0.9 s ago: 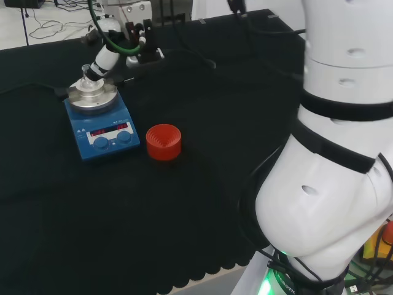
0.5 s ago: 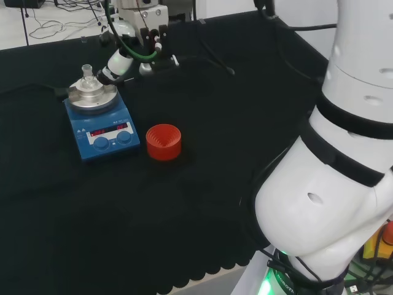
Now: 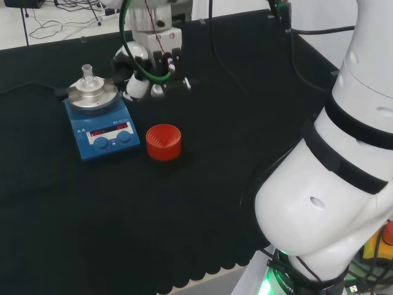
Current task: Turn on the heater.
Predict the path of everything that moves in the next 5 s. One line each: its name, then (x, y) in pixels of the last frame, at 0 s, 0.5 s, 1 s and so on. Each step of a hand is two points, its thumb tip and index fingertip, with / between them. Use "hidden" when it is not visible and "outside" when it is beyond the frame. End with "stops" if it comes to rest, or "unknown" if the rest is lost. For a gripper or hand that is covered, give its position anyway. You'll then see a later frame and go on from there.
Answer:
white and black robot hand: (128, 97)/(114, 78) (133, 118)/(120, 95) (132, 130)/(117, 112) (126, 136)/(110, 119) (121, 138)/(104, 125) (117, 141)/(99, 130) (114, 142)/(96, 134) (114, 143)/(97, 136) (115, 144)/(98, 138) stops

